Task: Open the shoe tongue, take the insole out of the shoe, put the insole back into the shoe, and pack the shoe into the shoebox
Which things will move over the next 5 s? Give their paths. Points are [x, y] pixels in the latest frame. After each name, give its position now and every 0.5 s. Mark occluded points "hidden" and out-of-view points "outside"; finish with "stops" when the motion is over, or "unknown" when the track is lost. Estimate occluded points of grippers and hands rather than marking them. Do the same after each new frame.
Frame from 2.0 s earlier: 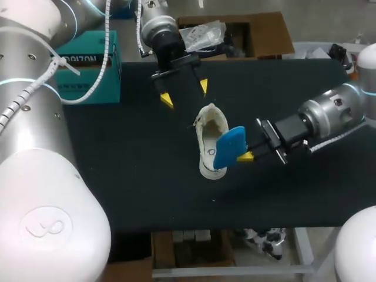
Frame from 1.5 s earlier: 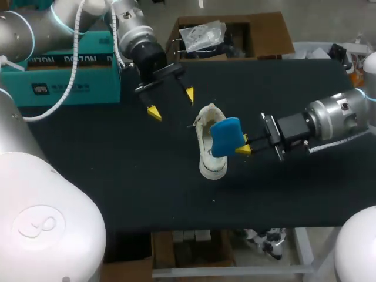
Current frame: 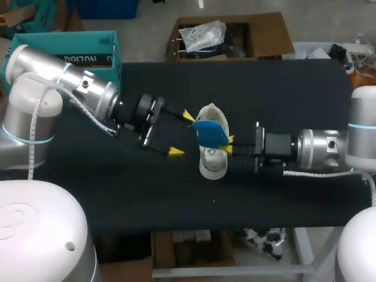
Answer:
robot's left gripper: [184, 134] [191, 140] [200, 139] [201, 139] [201, 139] [201, 139] [201, 139] [201, 139] [202, 137] [207, 135] [204, 135]

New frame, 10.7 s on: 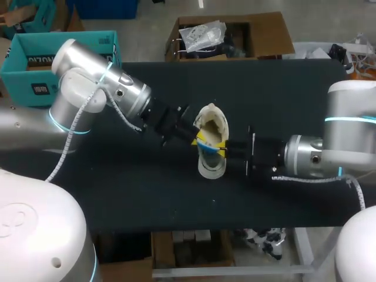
robot's left gripper: [201, 139] [204, 138] [203, 136] [203, 139] [202, 139] [202, 136] [203, 136] [204, 138] [204, 139] [202, 134] [192, 122]
robot's right gripper: [219, 150] [221, 147] [223, 146] [223, 146] [222, 148] [220, 147] [220, 147] [219, 149] [219, 150] [218, 153] [217, 158]

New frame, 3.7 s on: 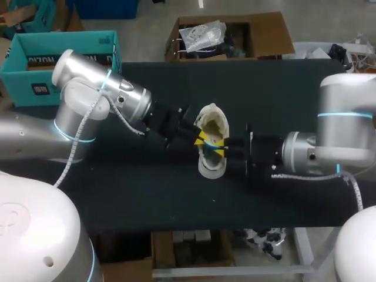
robot's left gripper: [204, 138] [204, 139] [198, 126] [189, 120] [176, 111] [169, 102] [167, 96] [167, 97] [167, 103] [173, 106] [179, 118]
robot's right gripper: [219, 149] [218, 150] [219, 156] [217, 156] [214, 148] [209, 153] [208, 160] [206, 158] [217, 140] [233, 133] [260, 128]

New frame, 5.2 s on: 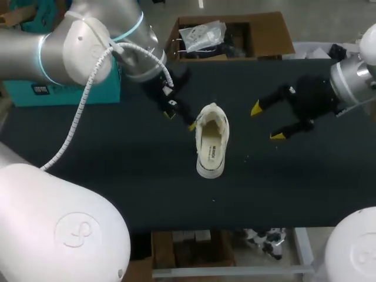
white canvas sneaker: [211, 140] [211, 140] [211, 140] [211, 140] [211, 138] [206, 126] [195, 106] [181, 83] [129, 45] [73, 36] [59, 50]
blue and white insole: [211, 144] [211, 144] [211, 144] [211, 144] [211, 142] [205, 131] [192, 111] [177, 88] [124, 51] [68, 42] [56, 55]
robot's left gripper: [181, 117] [194, 125] [197, 128] [199, 130] [202, 126] [201, 116] [187, 95] [173, 68] [122, 26] [58, 12] [41, 32]
robot's right gripper: [266, 124] [284, 120] [289, 118] [296, 117] [298, 117] [303, 111] [315, 101] stops

